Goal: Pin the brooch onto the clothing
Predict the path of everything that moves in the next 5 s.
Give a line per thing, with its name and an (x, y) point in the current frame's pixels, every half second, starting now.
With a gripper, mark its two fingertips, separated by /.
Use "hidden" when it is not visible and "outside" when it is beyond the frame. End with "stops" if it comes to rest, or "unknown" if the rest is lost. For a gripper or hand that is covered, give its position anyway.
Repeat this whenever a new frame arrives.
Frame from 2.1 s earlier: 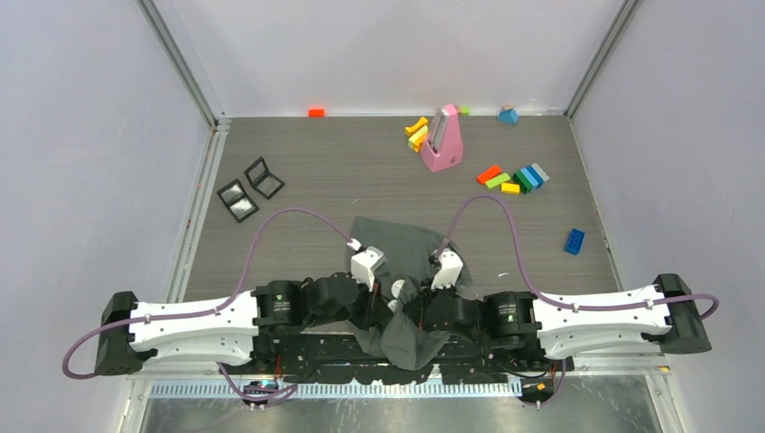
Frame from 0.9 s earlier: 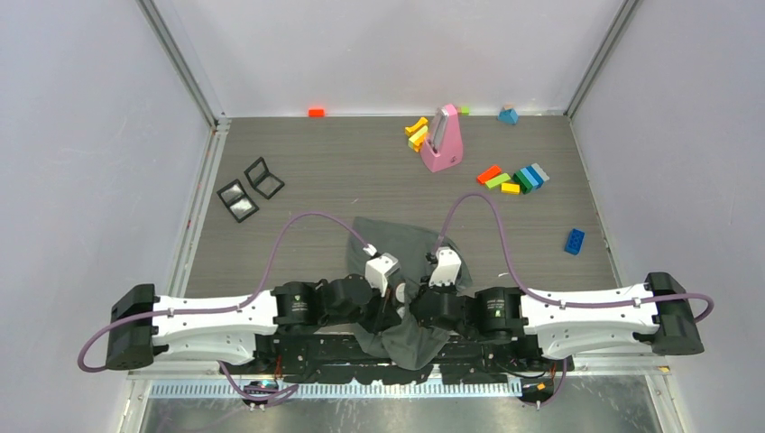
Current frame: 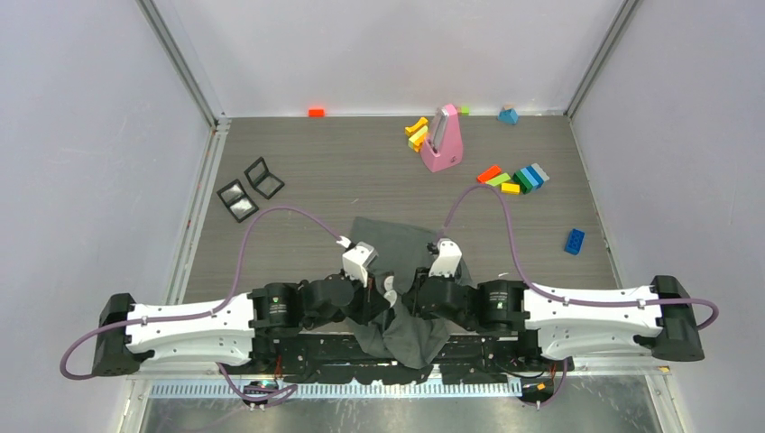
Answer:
green and orange round brooch: (390, 285) (379, 286) (362, 290) (361, 293) (375, 289) (384, 285) (384, 286) (386, 287) (391, 287) (389, 289) (388, 302)
robot's left gripper: (387, 301)/(389, 301) (373, 301)/(374, 301) (358, 296)/(359, 297) (357, 297)/(358, 297) (371, 305)/(372, 305) (382, 307)/(383, 307) (379, 306)/(381, 306) (383, 300)/(384, 301) (390, 301)/(391, 302) (389, 293)/(390, 294) (384, 306)/(384, 307)
robot's right gripper: (404, 299)/(412, 298) (397, 310)/(413, 304) (379, 308)/(398, 303) (383, 306)/(394, 303) (393, 305)/(393, 305) (389, 305)/(389, 305) (386, 312)/(386, 312) (380, 317)/(397, 310) (403, 298)/(428, 288) (400, 302)/(417, 285) (398, 315)/(406, 296)

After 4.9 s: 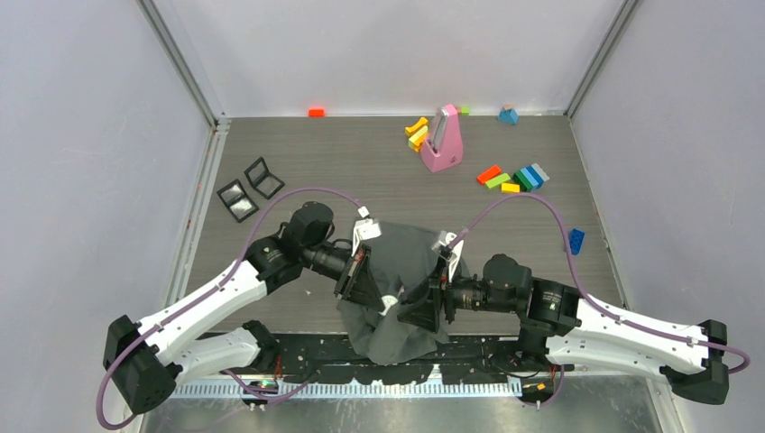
green and orange round brooch: (388, 301) (388, 304) (388, 305) (388, 305) (387, 305) (386, 294) (386, 289) (382, 290) (349, 301) (339, 303) (341, 294)
robot's left gripper: (384, 306)/(385, 306) (384, 308)/(384, 308) (384, 308)/(384, 309) (384, 309)/(384, 310) (383, 310)/(383, 311) (384, 302)/(384, 303) (384, 296)/(384, 297) (383, 296)/(383, 297) (366, 280)/(385, 294) (344, 270)/(376, 272) (368, 264)/(377, 264)
robot's right gripper: (399, 315)/(407, 296) (390, 312)/(396, 298) (392, 317)/(398, 300) (387, 314)/(390, 306) (386, 313)/(388, 310) (387, 300)/(389, 298) (388, 293)/(390, 293) (394, 287)/(403, 284) (417, 250)/(444, 252) (445, 268)/(471, 271) (465, 269)/(466, 269)

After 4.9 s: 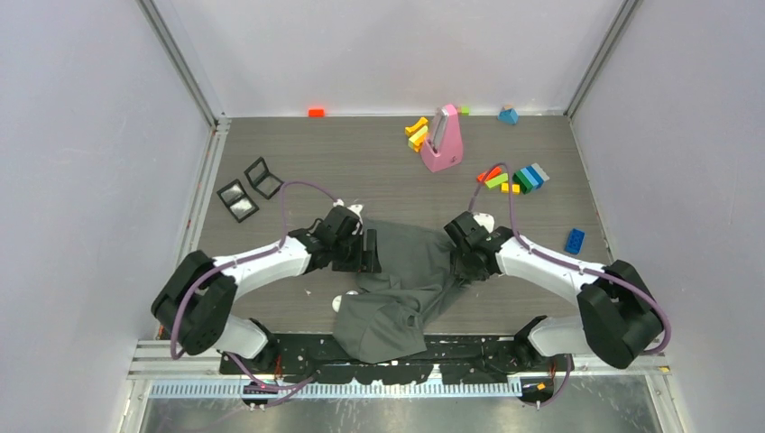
dark grey T-shirt: (397, 287) (410, 258) (418, 240) (418, 239) (416, 238) (411, 234) (404, 230) (404, 231) (427, 240) (440, 248) (442, 250)
green and orange round brooch: (339, 303) (345, 275) (348, 258) hidden hidden hidden (361, 248) (368, 247) (424, 246) (460, 259) (467, 263)
red-brown round brooch: hidden hidden hidden hidden hidden hidden hidden hidden (427, 243) (447, 248) (453, 250)
robot's left gripper: (358, 268)/(379, 268) (394, 223)/(394, 223) (392, 205)/(420, 215) (394, 257)/(423, 270) (404, 270)/(416, 277) (399, 230)/(400, 230) (395, 227)/(396, 228) (399, 227)/(399, 227) (407, 222)/(430, 229) (351, 269)/(384, 272) (356, 299)/(383, 296)
robot's right gripper: (460, 275)/(469, 276) (473, 220)/(473, 220) (466, 199)/(489, 208) (468, 229)/(489, 238) (470, 236)/(491, 245) (456, 239)/(479, 247) (414, 250)/(433, 248) (407, 256)/(418, 255) (486, 222)/(486, 222) (512, 228)/(538, 245) (492, 247)/(517, 270)

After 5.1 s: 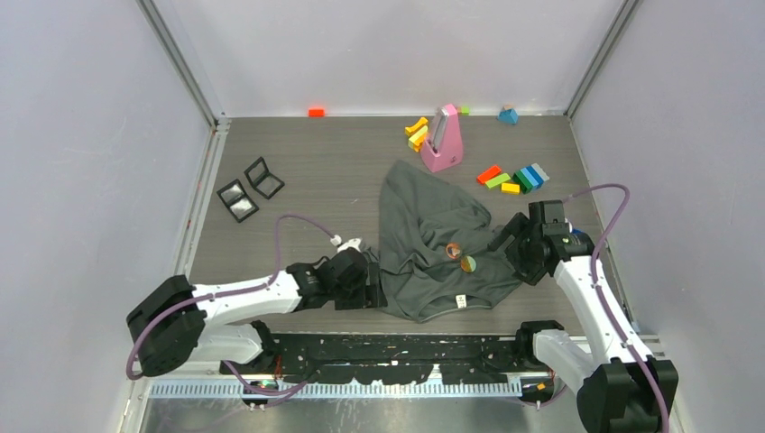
dark grey T-shirt: (442, 250) (439, 249) (429, 246) (424, 245) (424, 245) (424, 236) (424, 214) (410, 209) (396, 204) (380, 190) (362, 165)
green and orange round brooch: (467, 263) (464, 265) (455, 269) (452, 270) (452, 270) (452, 270) hidden hidden hidden hidden (400, 157)
red-brown round brooch: (453, 250) (451, 251) (445, 253) (442, 254) (442, 254) (442, 254) hidden hidden hidden hidden (387, 147)
robot's left gripper: (361, 303)/(385, 301) (379, 296)/(381, 296) (350, 277)/(351, 277) (349, 280)/(350, 279) (349, 280)/(350, 280) (347, 273)/(347, 272) (337, 151)/(338, 151) (284, 87)/(285, 87) (292, 97)/(293, 97) (272, 64)/(273, 63) (278, 118)/(279, 118)
robot's right gripper: (489, 250)/(513, 273) (478, 252)/(499, 273) (458, 277)/(480, 292) (468, 304)/(482, 314) (469, 306)/(483, 316) (465, 296)/(465, 296) (500, 166)/(500, 166) (546, 92)/(546, 92) (519, 95)/(519, 95) (439, 62)/(439, 62) (444, 72)/(444, 72)

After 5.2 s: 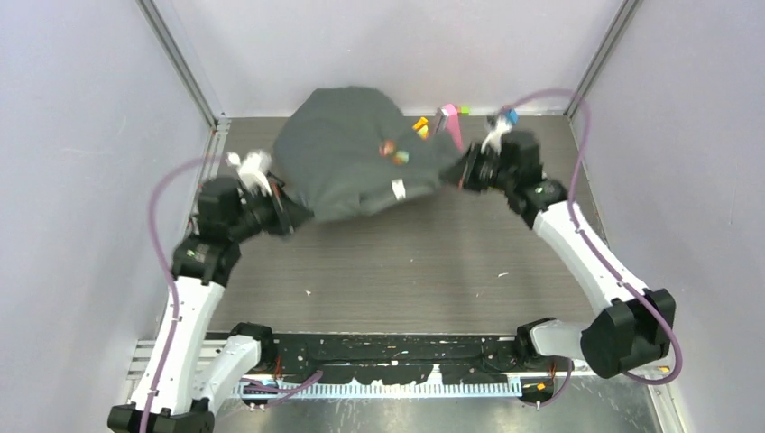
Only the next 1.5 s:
dark grey T-shirt: (355, 155) (374, 230) stops
green and orange round brooch: (400, 157) (420, 249) stops
red-brown round brooch: (387, 147) (409, 236) stops
robot's left gripper: (310, 211)/(312, 210) (307, 278)/(330, 266) (275, 240)/(308, 231) (223, 211)/(266, 204)
robot's right gripper: (443, 176)/(443, 176) (444, 256)/(472, 268) (473, 222)/(507, 232) (516, 184)/(554, 199)

